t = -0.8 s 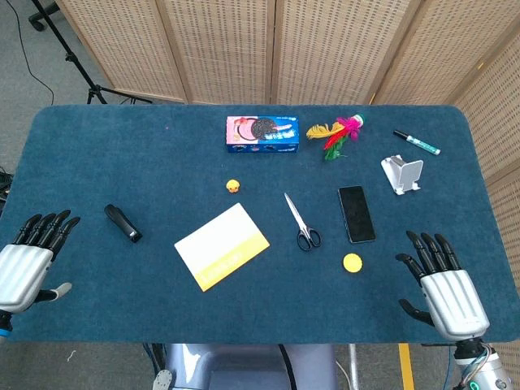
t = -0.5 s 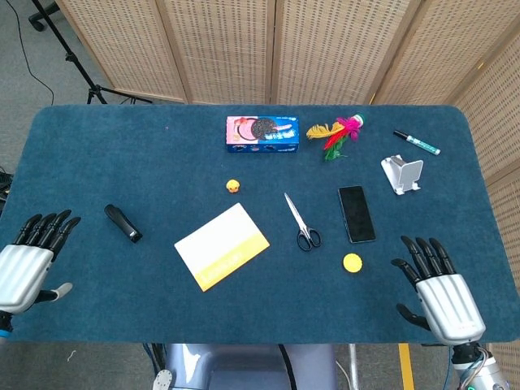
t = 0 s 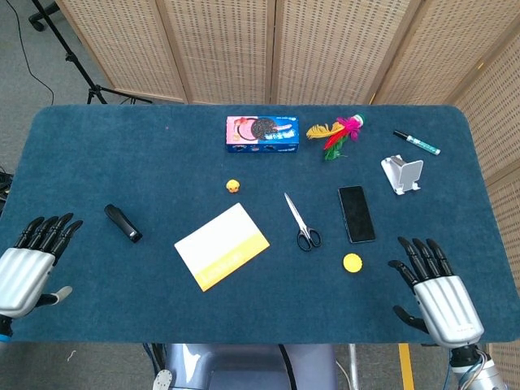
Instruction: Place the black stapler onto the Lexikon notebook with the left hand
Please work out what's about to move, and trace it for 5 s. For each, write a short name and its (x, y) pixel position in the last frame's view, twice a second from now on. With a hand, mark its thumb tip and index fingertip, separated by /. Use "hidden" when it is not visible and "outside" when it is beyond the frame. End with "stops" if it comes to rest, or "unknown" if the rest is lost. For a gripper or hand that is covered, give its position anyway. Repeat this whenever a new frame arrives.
left robot hand: (71, 288)/(82, 222) (76, 292)/(91, 227) (77, 270)/(102, 211) (82, 259)/(111, 207) (85, 256)/(116, 209) (93, 250)/(124, 206) (101, 244)/(128, 206) (106, 241)/(128, 210) (109, 238)/(127, 212) (110, 235)/(125, 211) (114, 230)/(129, 205)
right robot hand: (394, 307)/(388, 262) (398, 305)/(393, 261) (400, 304)/(396, 260) (409, 302)/(406, 258) (419, 301)/(418, 257) (421, 299)/(420, 255) (419, 297)/(419, 253) (419, 295)/(419, 252) stops

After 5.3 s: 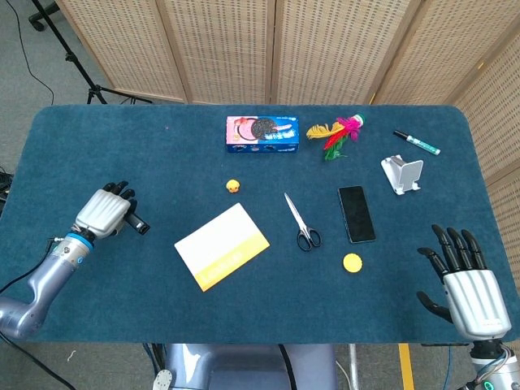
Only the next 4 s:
black stapler: (130, 215) (159, 220) (192, 232) (203, 240) (209, 246) stops
left robot hand: (120, 227)/(135, 202) (149, 232)/(166, 206) (183, 243)/(201, 219) (194, 250)/(214, 227) (200, 255)/(220, 233) (198, 254)/(222, 225) (192, 249)/(223, 210) (154, 244)/(183, 194) (105, 276)/(131, 216)
right robot hand: (418, 292)/(418, 249) (421, 292)/(422, 248) (424, 291)/(428, 247) (429, 290)/(433, 246) (433, 288)/(438, 244) (433, 287)/(439, 242) (431, 287)/(436, 243) (426, 288)/(431, 245) (407, 287)/(410, 243)

